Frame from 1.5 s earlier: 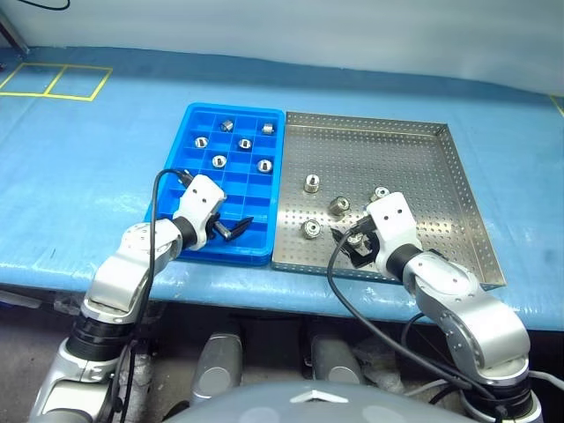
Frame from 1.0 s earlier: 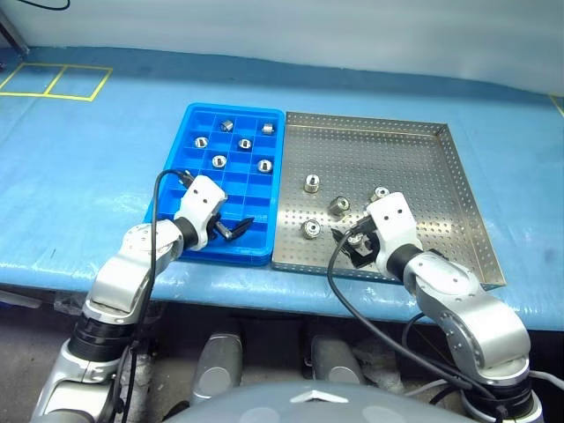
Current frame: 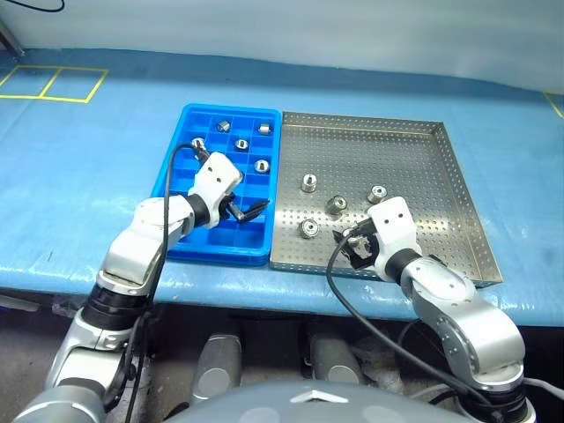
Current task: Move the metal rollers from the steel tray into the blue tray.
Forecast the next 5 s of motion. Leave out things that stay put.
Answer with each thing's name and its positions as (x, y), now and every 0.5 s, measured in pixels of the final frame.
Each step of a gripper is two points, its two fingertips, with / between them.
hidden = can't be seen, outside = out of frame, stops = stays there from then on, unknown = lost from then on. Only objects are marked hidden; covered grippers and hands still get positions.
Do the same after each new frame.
metal roller: (308, 182) (308, 182) (307, 182) (306, 182) (297, 181) (292, 182) (288, 183) (243, 144) (189, 152) (174, 169) (183, 178)
metal roller: (336, 205) (335, 205) (335, 205) (334, 204) (325, 202) (320, 200) (315, 198) (322, 200) (336, 204) stops
metal roller: (308, 228) (308, 228) (307, 228) (306, 228) (298, 227) (294, 226) (290, 225) (296, 225) (309, 228) stops
metal roller: (351, 237) (350, 237) (349, 236) (348, 236) (341, 233) (335, 231) (330, 229) (337, 231) hidden hidden hidden
metal roller: hidden hidden hidden hidden (373, 214) (369, 212) (365, 210) hidden (391, 222) stops
metal roller: (376, 194) (375, 194) (374, 193) (374, 193) (364, 189) (358, 187) (352, 185) (360, 188) (378, 194) stops
left gripper: (242, 175)/(270, 201) (249, 166)/(275, 192) (256, 157)/(280, 184) (271, 144)/(293, 172) (294, 156)/(307, 182) (294, 170)/(300, 189) (289, 175)/(291, 190) (236, 138)/(252, 149) (181, 147)/(201, 154) (166, 165)/(185, 170) (175, 172)/(194, 173)
right gripper: (332, 230)/(369, 212) (332, 230)/(370, 213) (332, 229)/(370, 213) (332, 229)/(370, 213) (336, 231)/(375, 217) (338, 232)/(376, 218) (339, 232)/(378, 219) (327, 227)/(365, 212) (309, 226)/(344, 206) (302, 229)/(336, 207) (304, 231)/(338, 210)

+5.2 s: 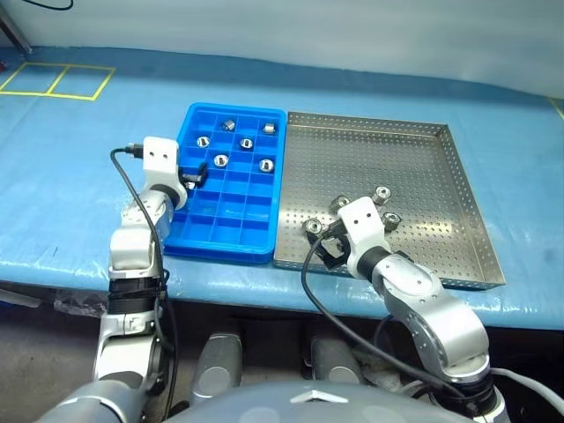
metal roller: (188, 182) (176, 184) (168, 185) (166, 186) (166, 187) hidden hidden (187, 181) (173, 186) (167, 188) (169, 187)
metal roller: (340, 205) (331, 203) (325, 202) (312, 185) (268, 163) (213, 170) (204, 193) hidden hidden hidden hidden
metal roller: (312, 228) (304, 227) (299, 226) (296, 226) (297, 226) (305, 227) (311, 227) (310, 227) (297, 226) (296, 215) (285, 178)
metal roller: (390, 221) (380, 217) (374, 214) (373, 213) (373, 213) hidden (394, 221) (396, 222) hidden (373, 212) (375, 213)
metal roller: (381, 195) (371, 191) (365, 188) (363, 188) (367, 189) (378, 193) (384, 195) (381, 194) (368, 189) stops
left gripper: (174, 162)/(205, 164) (277, 161)/(298, 182) (322, 177)/(332, 203) (309, 175)/(318, 195) (261, 158)/(275, 171) (204, 167)/(222, 176) (204, 182)/(227, 193) (243, 172)/(270, 193) (299, 200)/(311, 228) (296, 205)/(303, 225) (284, 169)/(295, 184)
right gripper: (306, 231)/(341, 211) (325, 233)/(362, 216) (334, 237)/(373, 221) (334, 235)/(372, 219) (327, 231)/(364, 214) (313, 229)/(349, 211) (307, 231)/(341, 211) (312, 231)/(347, 213) (321, 231)/(360, 216) (325, 230)/(364, 217) (316, 229)/(355, 214)

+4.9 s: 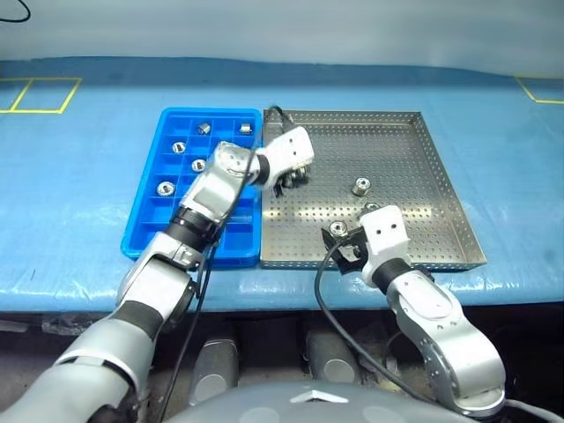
metal roller: (165, 189) (185, 182) (201, 177) (194, 179) (188, 181) stops
metal roller: hidden hidden (220, 206) (214, 208) (208, 209) stops
metal roller: (298, 174) (235, 197) (184, 216) (181, 221) (177, 225) stops
metal roller: (337, 230) (353, 236) (364, 240) (359, 238) (354, 236) (351, 235) (349, 236) (348, 238) stops
metal roller: (371, 211) (389, 220) (402, 227) (396, 224) (390, 220) (387, 219) (388, 219) (388, 219) (390, 220) (391, 220) hidden
metal roller: (360, 186) (380, 194) (394, 200) (388, 198) (382, 195) (379, 193) (377, 192) (378, 193) hidden hidden hidden
left gripper: (297, 164)/(307, 181) (231, 187)/(246, 198) (187, 206)/(207, 212) (226, 202)/(250, 217) (265, 199)/(293, 222) (289, 199)/(319, 227) (290, 208)/(318, 238) (298, 218)/(322, 253) (294, 214)/(320, 247) (288, 211)/(316, 242) (288, 211)/(316, 243)
right gripper: (322, 228)/(362, 215) (292, 232)/(326, 209) (275, 233)/(306, 204) (310, 223)/(345, 204) (345, 214)/(384, 203) (352, 215)/(392, 207) (328, 234)/(360, 221) (335, 229)/(357, 222) (333, 211)/(357, 204) (328, 213)/(360, 205) (332, 234)/(360, 226)

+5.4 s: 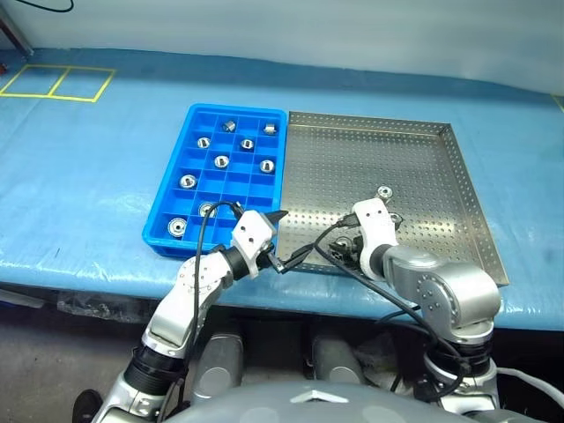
metal roller: (188, 182) (186, 182) (200, 177) (217, 174) (215, 174) (195, 179) (191, 180) (188, 181) (189, 181) (209, 175) (212, 174)
metal roller: (207, 210) (205, 211) (219, 207) (233, 204) (231, 204) (213, 208) (210, 209) (207, 210) (208, 210) (226, 205) (229, 204)
metal roller: (177, 227) (175, 228) hidden (201, 216) hidden (183, 224) (179, 226) (177, 227) (178, 226) (196, 219) (198, 218)
metal roller: (344, 246) (330, 214) (275, 181) (265, 182) (264, 185) (244, 182) (242, 184) (239, 185) (238, 182) (256, 180) (262, 184)
metal roller: (392, 222) (390, 220) (405, 230) (420, 240) (420, 238) (402, 224) (382, 214) (359, 201) (309, 193) (270, 211) (279, 211)
metal roller: (382, 195) (381, 194) (397, 202) (414, 211) (412, 209) (392, 199) hidden hidden (385, 197) (405, 206) (408, 207)
left gripper: (288, 211)/(316, 243) (281, 209)/(309, 239) (223, 201)/(257, 221) (216, 205)/(253, 224) (235, 198)/(270, 220) (250, 201)/(283, 225) (257, 202)/(288, 227) (263, 204)/(293, 230) (249, 205)/(281, 229) (226, 214)/(262, 234) (233, 210)/(267, 233)
right gripper: (330, 246)/(353, 237) (319, 217)/(339, 204) (264, 181)/(283, 170) (255, 182)/(275, 173) (293, 166)/(323, 154) (385, 201)/(422, 200) (370, 200)/(400, 198) (347, 194)/(372, 189) (299, 191)/(318, 182) (259, 211)/(279, 201) (271, 205)/(301, 189)

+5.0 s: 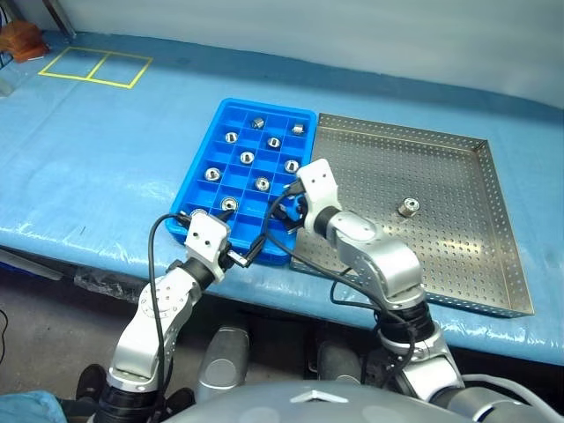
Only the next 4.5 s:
metal roller: (212, 174) (205, 176) (207, 175) (205, 174) (210, 173) (215, 173) (211, 173) (189, 177) stops
metal roller: (198, 218) (191, 221) (194, 219) (191, 219) (196, 216) (200, 215) hidden (176, 224) stops
metal roller: (262, 184) (255, 185) (256, 181) (255, 181) (260, 182) (264, 182) (260, 183) (240, 184) stops
metal roller: (279, 211) (272, 211) (278, 211) (275, 210) hidden hidden hidden (259, 213) stops
metal roller: (408, 207) (399, 201) (399, 203) (328, 183) (267, 207) (246, 221) (248, 231) (231, 236) stops
left gripper: (233, 210)/(267, 233) (244, 207)/(276, 230) (247, 206)/(279, 230) (240, 204)/(273, 226) (214, 214)/(247, 237) (209, 216)/(243, 237) (214, 191)/(253, 207) (210, 168)/(248, 182) (210, 174)/(247, 188) (211, 179)/(247, 194)
right gripper: (271, 205)/(301, 189) (376, 187)/(415, 183) (379, 194)/(412, 194) (317, 182)/(337, 174) (259, 212)/(276, 199) (240, 226)/(258, 209) (263, 223)/(294, 203) (312, 214)/(350, 200) stops

